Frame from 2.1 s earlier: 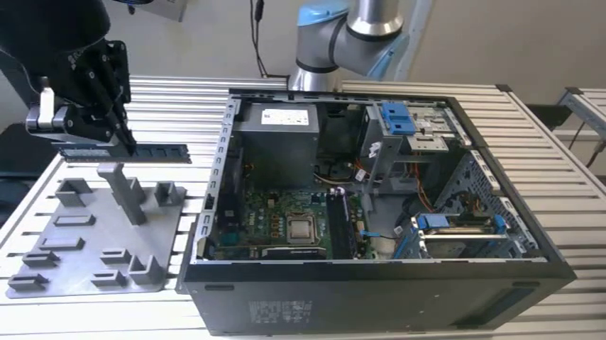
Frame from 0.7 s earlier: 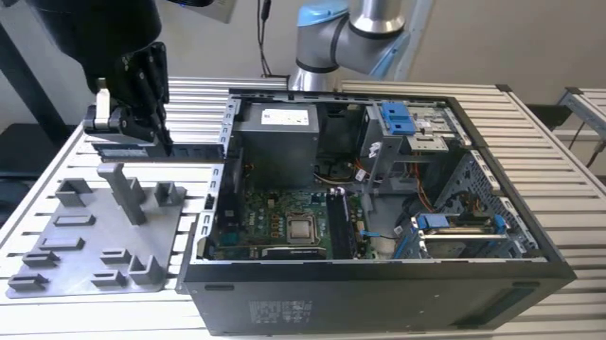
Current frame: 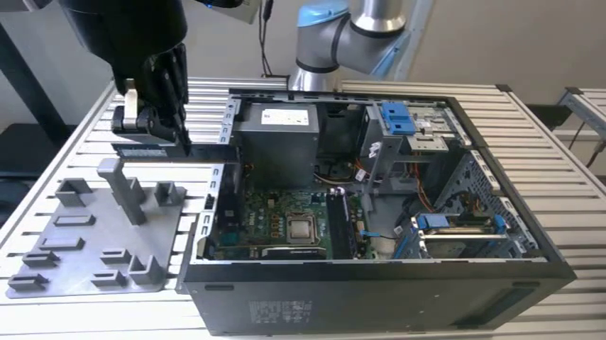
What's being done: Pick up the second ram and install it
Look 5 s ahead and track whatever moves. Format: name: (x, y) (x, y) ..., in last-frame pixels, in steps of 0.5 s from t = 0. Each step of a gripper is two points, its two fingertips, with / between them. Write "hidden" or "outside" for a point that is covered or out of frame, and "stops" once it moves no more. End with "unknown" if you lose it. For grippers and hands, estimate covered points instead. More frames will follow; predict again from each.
RAM stick with white label: (177, 153) (192, 153) (208, 153) (224, 153) (239, 153) (253, 153) (266, 153) (277, 153) (289, 153) (301, 153) (314, 153)
gripper: (178, 153)/(177, 156) (194, 153)/(194, 156) (207, 153)/(207, 155) (222, 152)/(222, 155) (239, 152)/(239, 155) (253, 152)/(253, 154) (266, 152)/(266, 154) (278, 151)/(278, 154) (290, 151)/(290, 154) (302, 151)/(302, 153) (313, 151)/(314, 153)

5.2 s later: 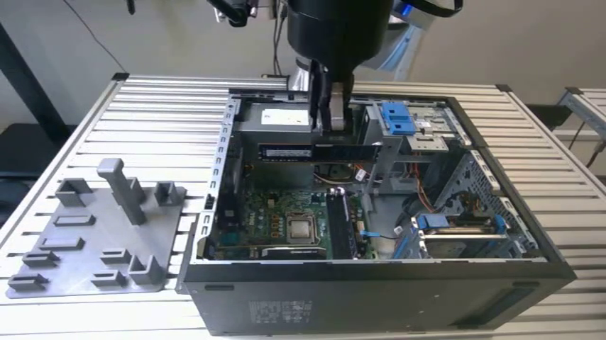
RAM stick with white label: (319, 153) (331, 153) (343, 153) (355, 154) (365, 154) (365, 153) (363, 149) (361, 141) (358, 133) (355, 125) (353, 117)
gripper: (318, 151)/(318, 153) (331, 150)/(331, 153) (343, 150)/(343, 153) (354, 150)/(355, 153) (365, 150)/(365, 152) (366, 150)/(367, 152) (366, 147)/(366, 150) (363, 140)/(364, 142) (360, 131)/(361, 133) (358, 123)/(358, 125) (355, 115)/(356, 117)

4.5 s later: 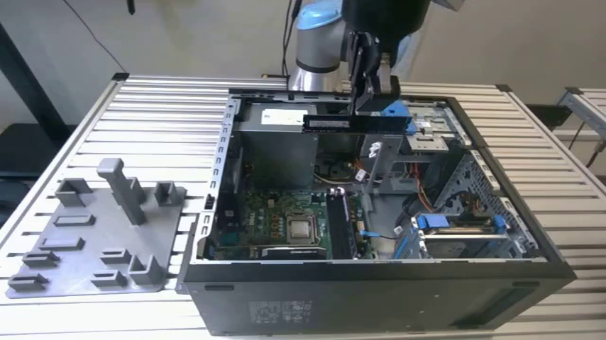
RAM stick with white label: (355, 125) (353, 117) stops
gripper: (358, 123)/(358, 125) (355, 115)/(356, 117) stops

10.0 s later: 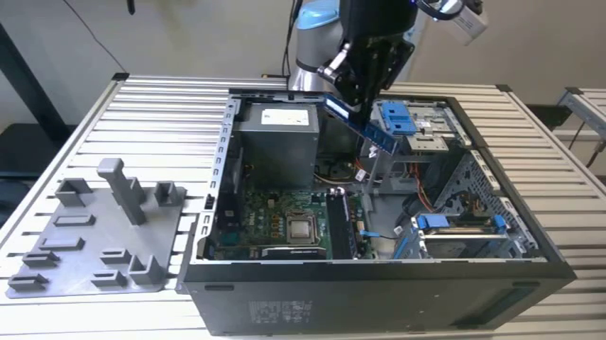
RAM stick with white label: (359, 124) (359, 126) (359, 127) (358, 130) (358, 133) (358, 136) (358, 139) (358, 141) (358, 143) (358, 145) (358, 150)
gripper: (360, 120)/(358, 121) (360, 121)/(358, 122) (360, 122)/(358, 123) (360, 124)/(357, 125) (359, 126)/(357, 127) (359, 128)/(356, 129) (359, 130)/(356, 131) (358, 132)/(355, 133) (358, 134)/(355, 134) (358, 136)/(355, 136) (357, 140)/(354, 140)

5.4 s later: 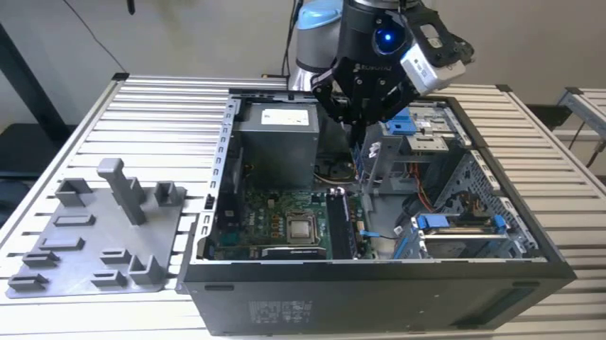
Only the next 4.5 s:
RAM stick with white label: (357, 153) (356, 156) (356, 160) (355, 164) (354, 164) (354, 164) (354, 165) (353, 168) (352, 172) (351, 175)
gripper: (356, 142)/(354, 142) (356, 143)/(354, 143) (356, 146)/(354, 146) (356, 151)/(353, 151) (355, 152)/(353, 152) (356, 153)/(353, 153) (356, 153)/(353, 153) (355, 156)/(352, 156) (354, 160)/(351, 160) (352, 165)/(350, 165)

